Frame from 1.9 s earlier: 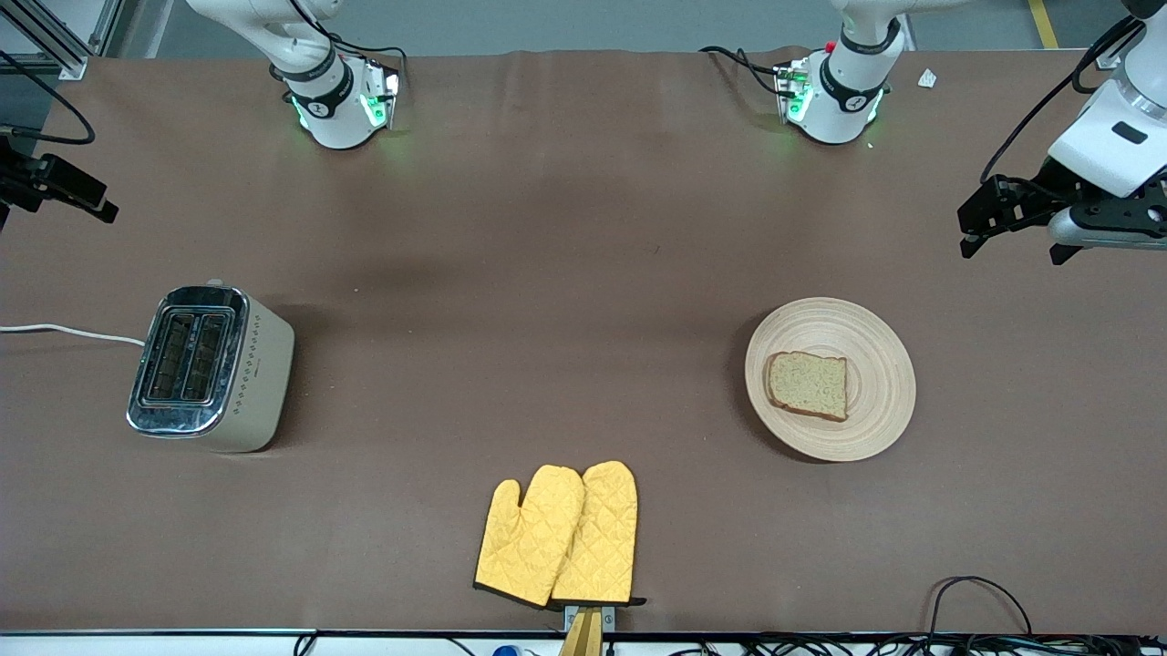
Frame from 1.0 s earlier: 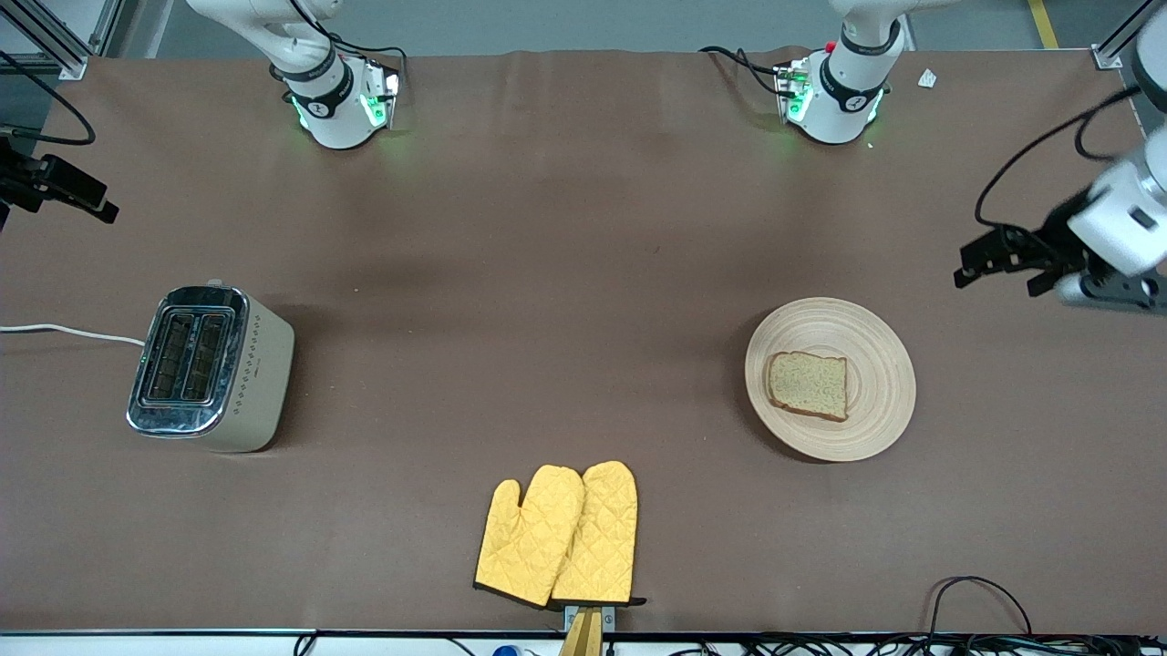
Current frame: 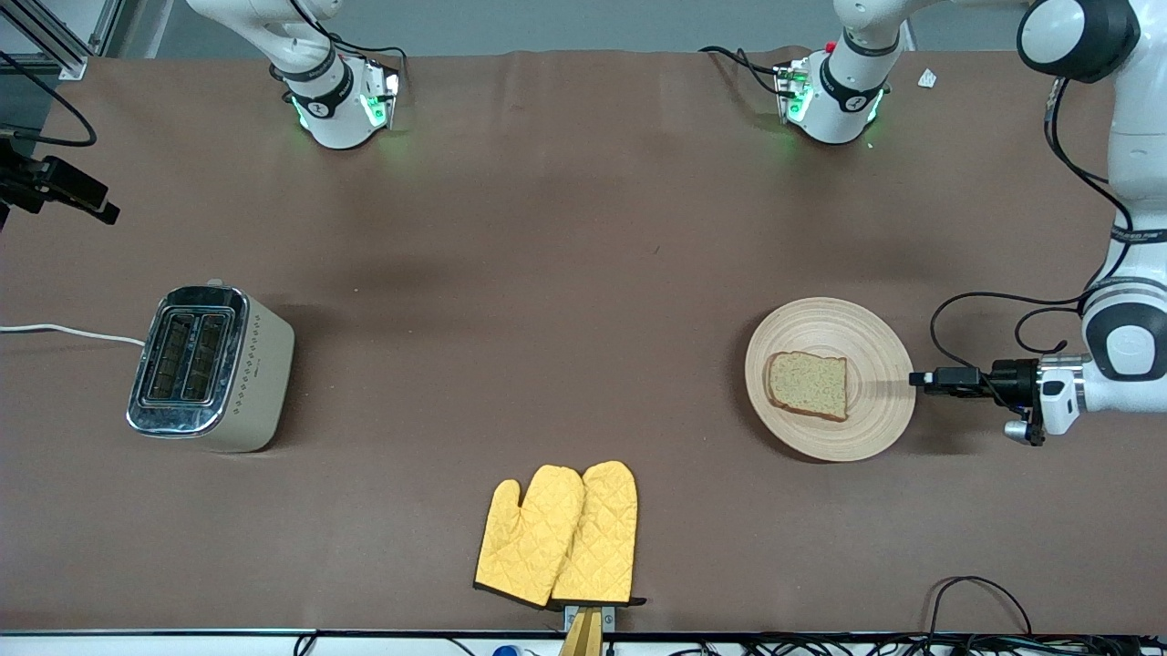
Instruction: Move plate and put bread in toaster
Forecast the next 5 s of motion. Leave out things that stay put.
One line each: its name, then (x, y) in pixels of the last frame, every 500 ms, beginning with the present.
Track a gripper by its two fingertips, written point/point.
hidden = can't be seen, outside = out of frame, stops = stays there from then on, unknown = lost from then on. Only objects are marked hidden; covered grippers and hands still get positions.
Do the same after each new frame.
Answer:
round wooden plate: (830, 379) (828, 379) (823, 379) (703, 379) (545, 374) (478, 363) (461, 359) stops
slice of bread: (808, 384) (807, 384) (798, 384) (681, 383) (525, 379) (461, 369) (443, 366) stops
robot's left gripper: (910, 380)/(925, 388) (893, 382)/(900, 390) (891, 388)/(892, 390) (780, 398)/(781, 399) (608, 385)/(610, 386) (529, 367)/(532, 368) (519, 367)/(534, 372) (569, 385)/(599, 395) (728, 401)/(761, 419) (834, 386)/(888, 419) (948, 352)/(1026, 381)
robot's right gripper: (43, 207)/(113, 217) (43, 207)/(113, 217) (44, 207)/(114, 218) (46, 209)/(116, 218) (168, 232)/(232, 238) (286, 290)/(339, 299) (339, 318)/(386, 329) (382, 338)/(418, 347) (395, 344)/(419, 350) (399, 346)/(422, 352) (412, 350)/(421, 353)

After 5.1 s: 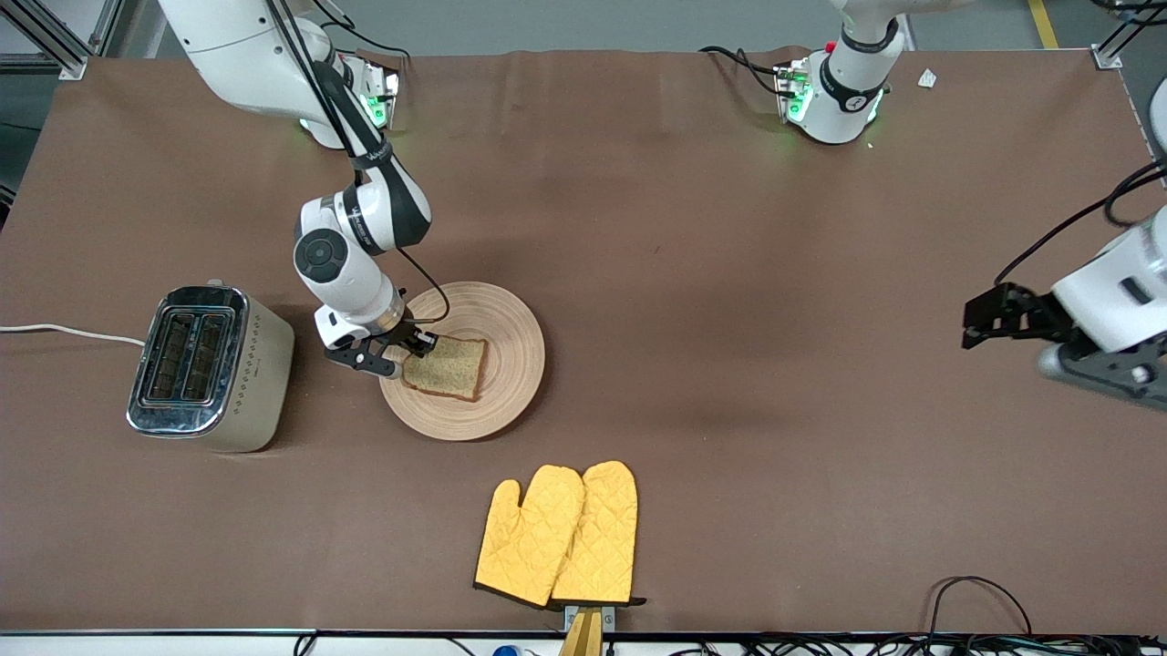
slice of bread: (443, 366) (437, 344) (319, 341) (187, 346) (173, 348) (175, 347) (176, 358) (173, 366) (170, 368) hidden hidden
robot's left gripper: (969, 341)/(1050, 366) (992, 310)/(1081, 324) (969, 272)/(1054, 284) (973, 269)/(1058, 279) (986, 269)/(1071, 278) (968, 252)/(1049, 262) stops
robot's right gripper: (416, 351)/(420, 352) (406, 329)/(410, 330) (275, 315)/(279, 316) (164, 319)/(169, 321) (149, 318)/(153, 319) (150, 318)/(154, 319) (149, 328)/(153, 329) (145, 338)/(149, 339) (142, 343)/(157, 347) (128, 336)/(190, 356) (155, 325)/(223, 354)

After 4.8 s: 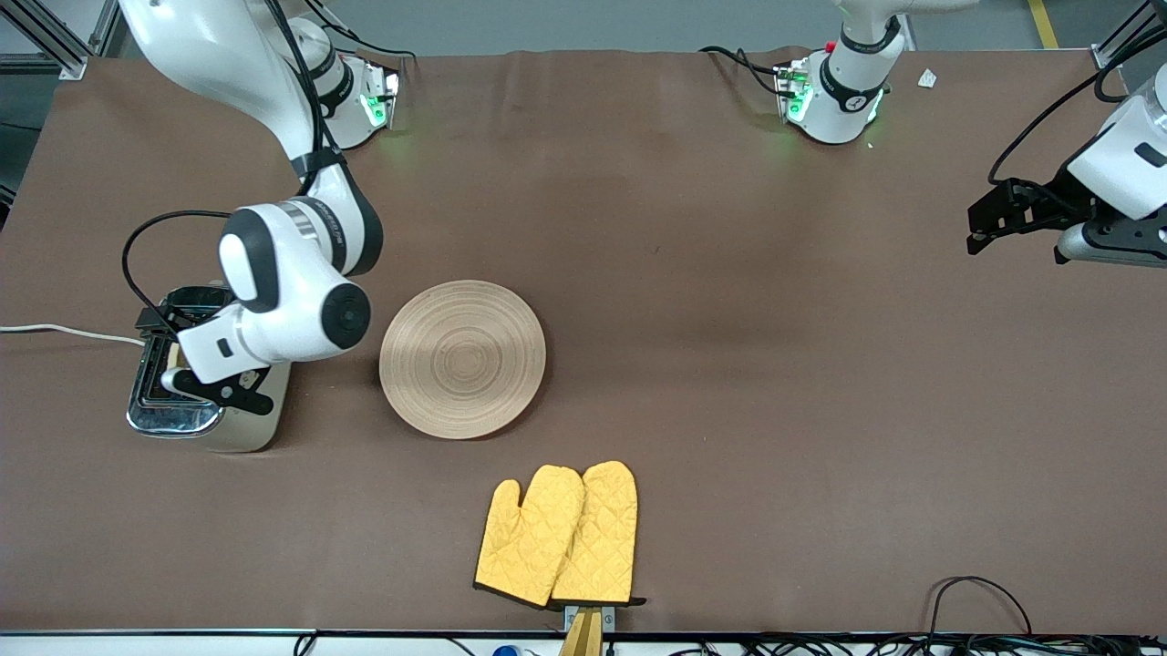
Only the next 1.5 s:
robot's right gripper: (143, 331)/(207, 354) (128, 307)/(197, 341) (68, 218)/(136, 249) (15, 200)/(93, 210)

